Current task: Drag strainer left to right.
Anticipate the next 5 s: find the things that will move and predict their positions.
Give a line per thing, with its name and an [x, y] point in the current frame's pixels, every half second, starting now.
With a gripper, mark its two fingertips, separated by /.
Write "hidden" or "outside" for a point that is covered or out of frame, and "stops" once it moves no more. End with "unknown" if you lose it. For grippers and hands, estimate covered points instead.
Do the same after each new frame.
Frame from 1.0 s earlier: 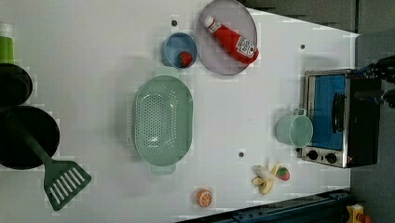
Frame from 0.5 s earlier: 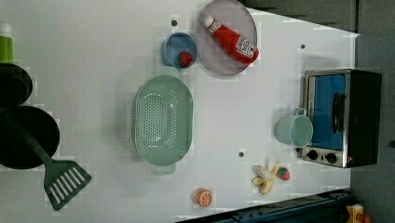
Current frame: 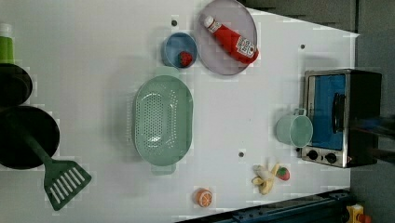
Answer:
green oval strainer: [162, 121] [162, 121] [162, 121] [163, 121] [171, 121] [180, 122] [193, 122] [218, 119] [245, 117] [260, 115] [265, 116]
black robot gripper: [351, 124]/[368, 152] [196, 140]/[224, 165] [162, 123]/[175, 155] [156, 106]/[164, 137] [169, 109]/[174, 138] [182, 111]/[186, 139] [198, 112]/[199, 140] [220, 110]/[221, 137] [243, 109]/[244, 133] [258, 108]/[259, 131] [265, 108]/[269, 131]

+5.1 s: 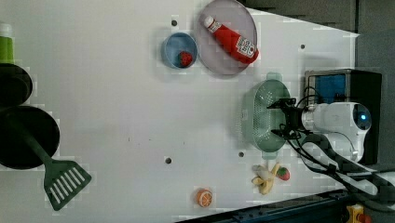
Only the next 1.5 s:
black robot gripper: [267, 108]/[271, 131] [290, 106]/[297, 133] [319, 107]/[329, 138] [367, 121]/[379, 152]

